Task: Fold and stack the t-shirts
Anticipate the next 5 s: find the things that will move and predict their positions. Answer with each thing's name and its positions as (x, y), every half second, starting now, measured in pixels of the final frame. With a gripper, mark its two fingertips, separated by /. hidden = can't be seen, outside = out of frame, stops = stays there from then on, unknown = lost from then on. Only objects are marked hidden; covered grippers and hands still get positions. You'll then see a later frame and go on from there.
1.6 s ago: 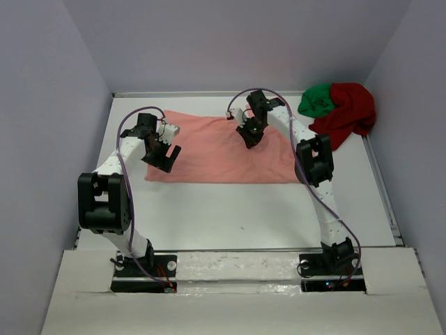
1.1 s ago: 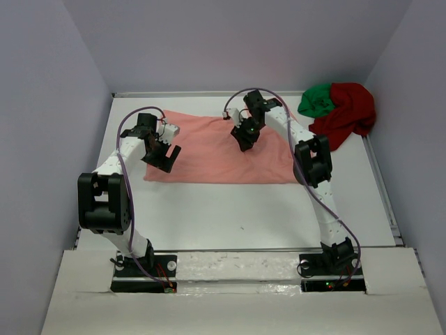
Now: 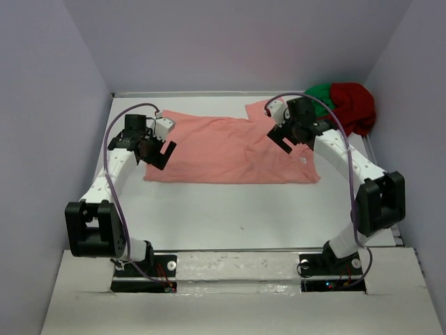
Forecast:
robot's left gripper: (147, 151)/(166, 163) (154, 150)/(171, 161) (143, 120)/(162, 130) (149, 110)/(167, 119) (155, 107)/(172, 114) (159, 111)/(173, 116) (161, 113)/(173, 116) (159, 110)/(173, 112) (161, 112)/(172, 114) (164, 113)/(168, 114) (166, 114)/(166, 114)
robot's right gripper: (285, 143)/(301, 125) (294, 159)/(311, 143) (291, 113)/(310, 103) (283, 115)/(296, 111) (282, 129)/(293, 126) stops

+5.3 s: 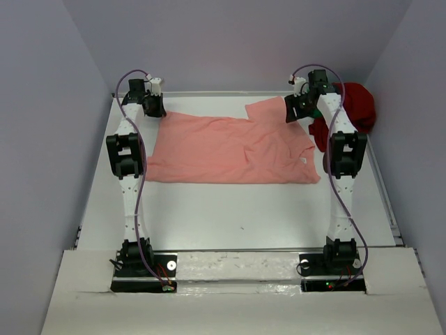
pink t-shirt: (233, 147) (233, 147) (233, 147) (234, 147) (234, 147) (233, 146) (233, 146) (233, 148) (234, 151) (235, 156) (235, 158)
robot's left gripper: (167, 114)/(167, 114) (167, 115)/(167, 115) (167, 116)/(167, 116) (167, 117)/(167, 117) (168, 108)/(168, 108) (167, 103)/(167, 103) (163, 100)/(163, 100) (155, 112)/(155, 112) (155, 116)/(155, 116) (155, 123)/(155, 123) (154, 128)/(154, 128)
robot's right gripper: (286, 122)/(296, 118) (289, 122)/(299, 119) (292, 121)/(294, 121) (293, 122)/(293, 122) (293, 118)/(293, 118) (295, 114)/(295, 114) (299, 114)/(299, 114) (304, 116)/(304, 116) (306, 122)/(306, 122) (305, 137)/(305, 137) (307, 141)/(307, 141)

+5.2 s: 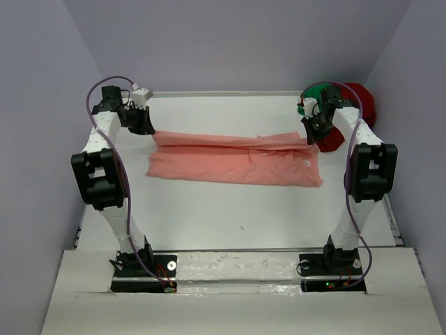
robot's left gripper: (155, 132)/(155, 132) (155, 139)/(155, 139) (154, 148)/(154, 148) (157, 155)/(157, 155) (154, 155)/(162, 157) (135, 136)/(155, 143) (163, 133)/(180, 142) (184, 146)/(197, 156) (183, 145)/(197, 155) (175, 162)/(189, 171) (176, 166)/(190, 177)
robot's right gripper: (310, 144)/(310, 144) (313, 149)/(313, 149) (308, 160)/(308, 160) (307, 166)/(307, 166) (304, 172)/(312, 169) (305, 159)/(319, 152) (297, 158)/(310, 153) (284, 167)/(296, 162) (281, 169)/(294, 166) (275, 146)/(288, 143) (265, 132)/(275, 127)

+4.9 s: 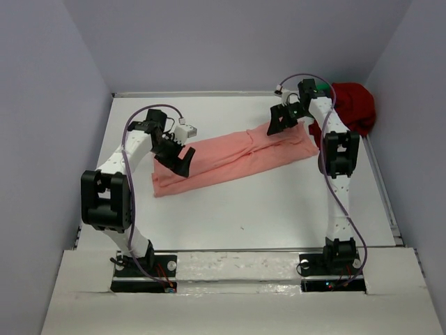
pink t-shirt: (232, 158) (232, 158) (232, 158) (226, 159) (215, 164) stops
robot's left gripper: (174, 166)/(189, 176) (179, 153)/(193, 164) (182, 147)/(196, 158) (173, 155)/(188, 166) (167, 171)/(182, 182) (171, 156)/(187, 168) (187, 165)/(200, 177) (183, 161)/(197, 174) (180, 172)/(194, 185) (178, 175)/(191, 189) (180, 178)/(193, 191)
robot's right gripper: (266, 135)/(277, 130) (275, 133)/(289, 125) (284, 153)/(299, 144) (276, 144)/(290, 138) (264, 129)/(275, 125) (263, 128)/(273, 123) (275, 138)/(288, 129) (263, 139)/(275, 125) (260, 147)/(271, 132) (260, 145)/(271, 131) (256, 129)/(268, 117)

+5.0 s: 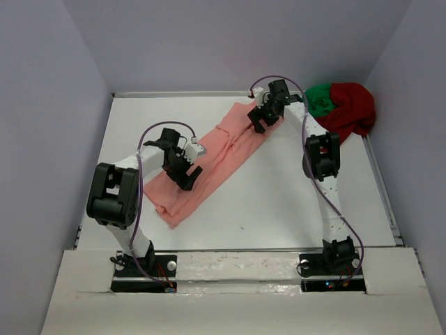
pink t-shirt: (213, 162) (213, 163) (213, 163) (213, 163) (213, 163) (213, 163) (217, 166) (223, 171) (229, 176) stops
robot's left gripper: (179, 176)/(192, 190) (199, 194)/(209, 208) (210, 192)/(218, 206) (175, 152)/(191, 165) (155, 156)/(174, 165) (136, 151)/(157, 157) (130, 153)/(152, 158) (129, 153)/(152, 158) (130, 153)/(153, 158) (132, 153)/(154, 158) (135, 152)/(157, 158)
robot's right gripper: (256, 131)/(269, 119) (252, 126)/(264, 114) (252, 126)/(265, 114) (252, 121)/(264, 106) (226, 157)/(234, 142) (211, 168)/(214, 150) (217, 182)/(220, 165) (227, 191)/(229, 173) (242, 198)/(243, 179) (226, 139)/(233, 118) (256, 126)/(270, 114)

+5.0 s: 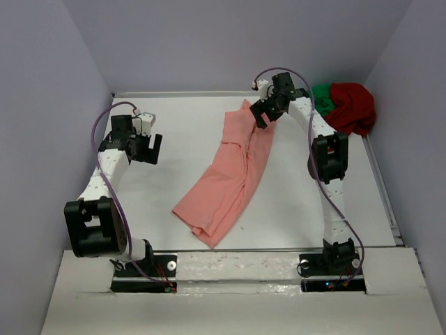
pink t-shirt: (229, 176) (229, 176) (229, 175) (227, 173) (226, 171) (226, 171) (226, 171) (226, 171) (231, 165) (238, 156) (240, 154)
robot's left gripper: (135, 152)/(157, 158) (139, 153)/(160, 159) (138, 156)/(159, 162) (132, 158)/(154, 164) (124, 161)/(147, 166) stops
robot's right gripper: (257, 126)/(270, 115) (250, 140)/(263, 130) (250, 144)/(262, 134) (243, 135)/(255, 125) (238, 115)/(251, 103) (246, 121)/(260, 109) (245, 145)/(256, 134) (243, 156)/(250, 145) (244, 151)/(253, 138) (251, 137)/(262, 123) (253, 140)/(265, 127)

